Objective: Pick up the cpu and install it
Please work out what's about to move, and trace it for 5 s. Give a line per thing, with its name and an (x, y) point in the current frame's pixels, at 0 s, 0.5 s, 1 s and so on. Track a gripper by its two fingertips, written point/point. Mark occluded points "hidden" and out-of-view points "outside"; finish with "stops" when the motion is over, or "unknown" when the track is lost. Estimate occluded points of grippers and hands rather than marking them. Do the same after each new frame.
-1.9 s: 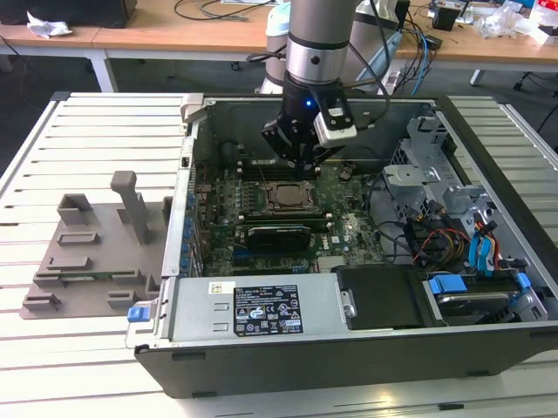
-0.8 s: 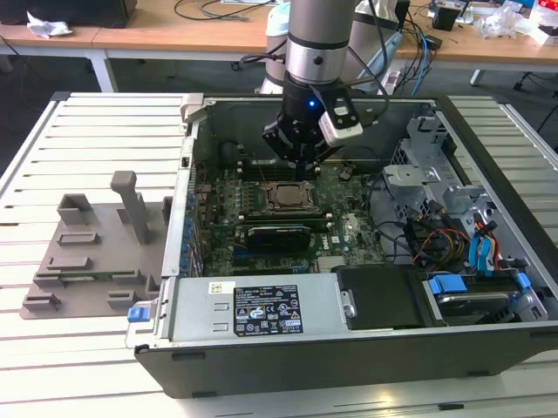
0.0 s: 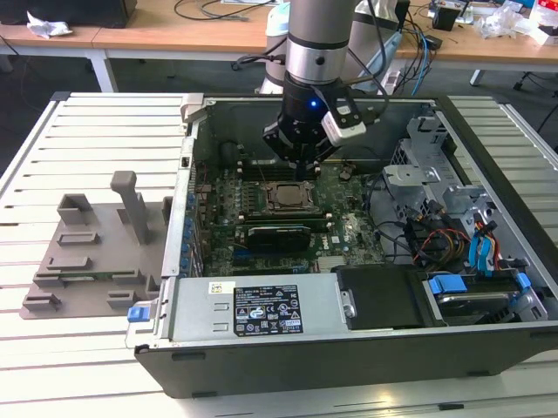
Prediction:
gripper: (299, 179)/(299, 179) (299, 179)/(299, 179) (300, 178)/(299, 178) (300, 177)/(299, 177) (300, 177)/(300, 177) (297, 177)/(297, 177) (283, 177)/(283, 177) (283, 174)/(283, 174) (274, 173)/(273, 173) (262, 173)/(262, 173) (253, 173)/(253, 173)

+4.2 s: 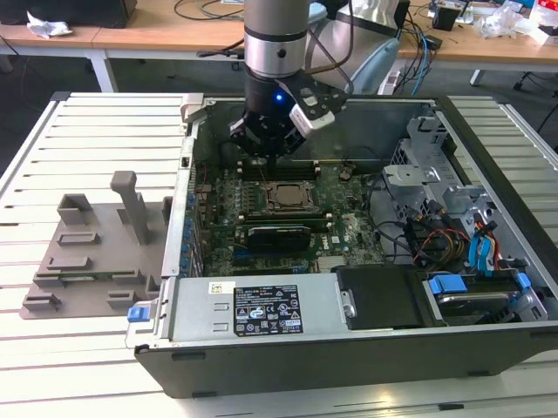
metal CPU socket lever: (262, 173) (262, 173) (262, 173) (262, 173) (262, 173) (262, 173) (262, 173) (262, 172) (266, 171) (269, 171) (281, 173)
gripper: (269, 173)/(269, 173) (258, 173)/(257, 173) (250, 173)/(250, 173) (248, 168)/(247, 168) (247, 164)/(247, 164) (248, 162)/(247, 162) (249, 162)/(249, 162) (253, 161)/(253, 161) (262, 161)/(261, 161) (266, 161)/(266, 161) (269, 162)/(269, 162)

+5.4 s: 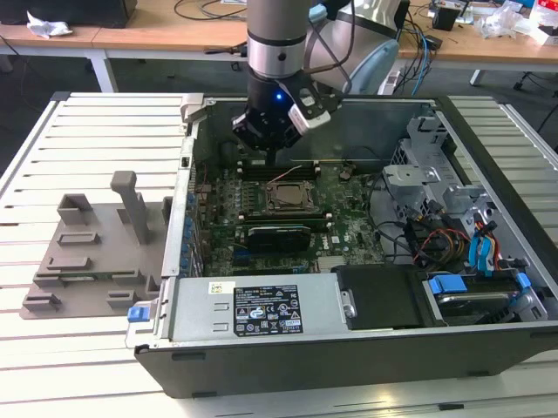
gripper: (270, 165)/(270, 165) (272, 167)/(271, 167) (273, 170)/(273, 170) (274, 172)/(273, 172) (277, 172)/(277, 172) (280, 174)/(280, 174) (283, 176)/(283, 176) (288, 178)/(288, 178) (290, 179)/(290, 179) (291, 181)/(291, 181) (294, 182)/(294, 182)

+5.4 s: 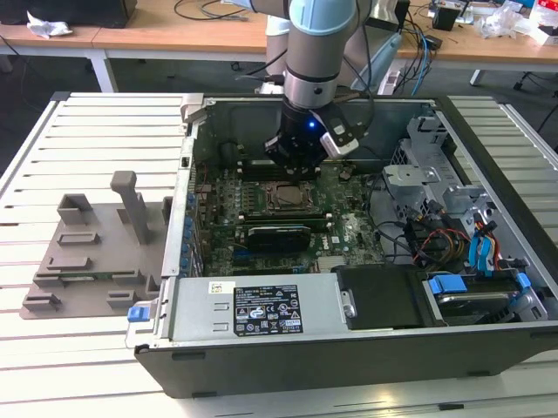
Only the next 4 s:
gripper: (295, 182)/(295, 182) (296, 179)/(295, 179) (296, 172)/(296, 172) (297, 174)/(297, 174) (298, 182)/(298, 182) (300, 187)/(299, 187) (301, 181)/(300, 181) (302, 171)/(302, 171) (302, 170)/(302, 170)

